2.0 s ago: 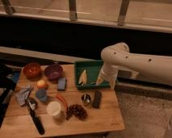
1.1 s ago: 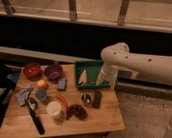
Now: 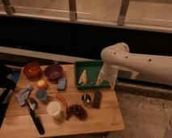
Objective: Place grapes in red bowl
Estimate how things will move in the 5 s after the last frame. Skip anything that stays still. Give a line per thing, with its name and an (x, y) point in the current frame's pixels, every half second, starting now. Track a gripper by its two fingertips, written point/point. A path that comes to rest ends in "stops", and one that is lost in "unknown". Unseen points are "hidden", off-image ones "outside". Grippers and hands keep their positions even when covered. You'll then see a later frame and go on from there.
robot's right gripper: (99, 84)/(115, 88) (99, 84)/(115, 88) (97, 88)/(112, 91) (90, 94)/(105, 96) (80, 104)/(95, 104) (77, 107)/(93, 106) (76, 108)/(91, 107) (75, 109)/(90, 109) (74, 111)/(89, 111) (80, 112)/(84, 111) (82, 110)/(83, 110)

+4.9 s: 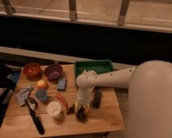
bunch of dark red grapes: (78, 113) (80, 109) (81, 97) (79, 80) (72, 75) (71, 73) (68, 70) (61, 67) (52, 65) (48, 64) (47, 62)
robot's right gripper: (82, 111)/(83, 111) (83, 105)/(84, 105) (83, 94)/(85, 93) (82, 77)/(83, 76) (76, 71)/(77, 71) (73, 69)/(74, 69) (72, 67)/(73, 67) (64, 63)/(66, 63) (53, 60)/(54, 60) (50, 59)/(51, 59) (50, 58)/(51, 58)

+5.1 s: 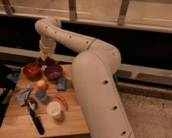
bunch of dark red grapes: (46, 62) (38, 59) (33, 60) (30, 62) (29, 63) (28, 65) (29, 64) (30, 63) (31, 62) stops
robot's right gripper: (49, 58)/(50, 57) (41, 55)/(42, 54) (37, 56)/(38, 55) (34, 58)/(34, 57) (32, 59)/(33, 58) (32, 60)/(33, 59) (31, 61)/(32, 61) (33, 59)/(34, 58) (35, 58)/(36, 58) (32, 61)/(39, 55) (29, 62)/(40, 53)

